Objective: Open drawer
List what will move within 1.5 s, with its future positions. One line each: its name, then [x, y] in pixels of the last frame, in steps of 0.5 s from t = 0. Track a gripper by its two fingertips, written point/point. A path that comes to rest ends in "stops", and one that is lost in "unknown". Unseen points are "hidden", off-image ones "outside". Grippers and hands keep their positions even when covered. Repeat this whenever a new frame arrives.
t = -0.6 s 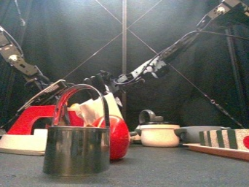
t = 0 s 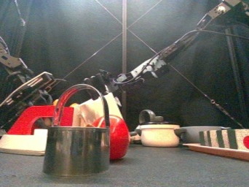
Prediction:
red drawer with wooden knob: [61, 123] [56, 123] stops
left gripper: [46, 124]/[52, 121] [39, 125]/[47, 122] [38, 125]/[46, 122] [30, 126]/[47, 120]

